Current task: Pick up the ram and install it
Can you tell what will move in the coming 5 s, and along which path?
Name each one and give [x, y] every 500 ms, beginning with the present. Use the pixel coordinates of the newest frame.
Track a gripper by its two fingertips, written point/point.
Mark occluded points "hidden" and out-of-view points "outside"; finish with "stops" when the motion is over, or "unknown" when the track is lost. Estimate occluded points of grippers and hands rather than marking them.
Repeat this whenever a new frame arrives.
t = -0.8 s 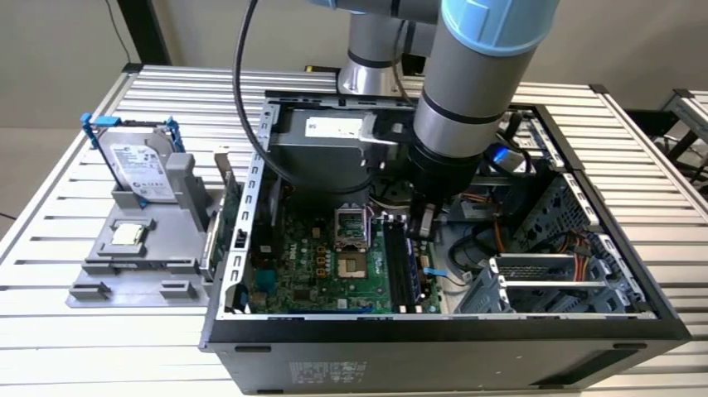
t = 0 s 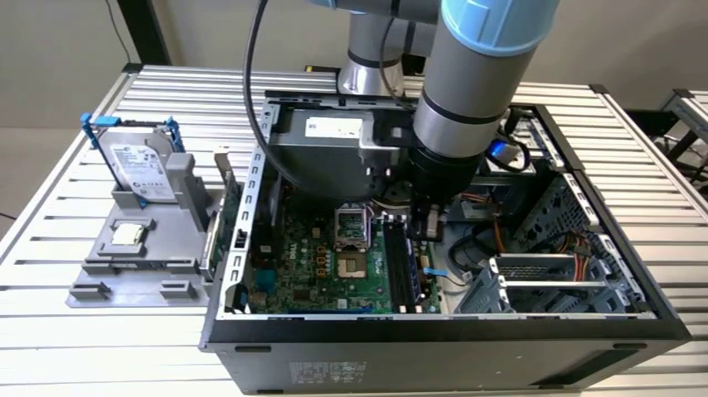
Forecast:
gripper: [413, 234]/[413, 234] [413, 235]/[413, 235] [413, 235]/[413, 235] [416, 236]/[416, 236] [417, 237]/[417, 237] [418, 241]/[418, 241] [417, 245]/[417, 245] [416, 248]/[416, 248] stops

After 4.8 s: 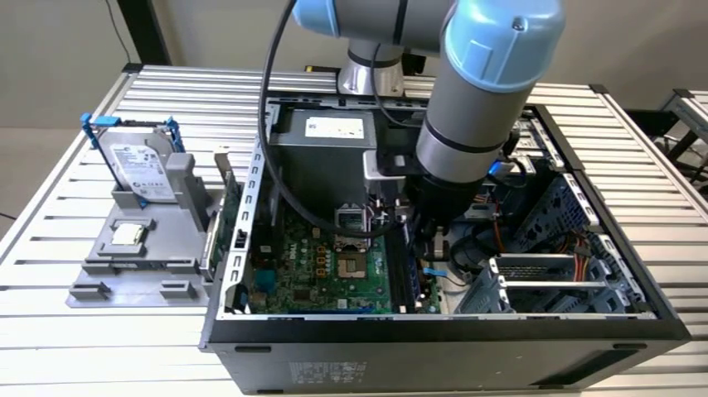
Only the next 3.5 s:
gripper: [414, 252]/[414, 252] [414, 253]/[414, 253] [416, 248]/[416, 248] [418, 243]/[418, 243] [419, 239]/[419, 239] [421, 235]/[421, 235] [422, 231]/[422, 231] [423, 229]/[423, 229]

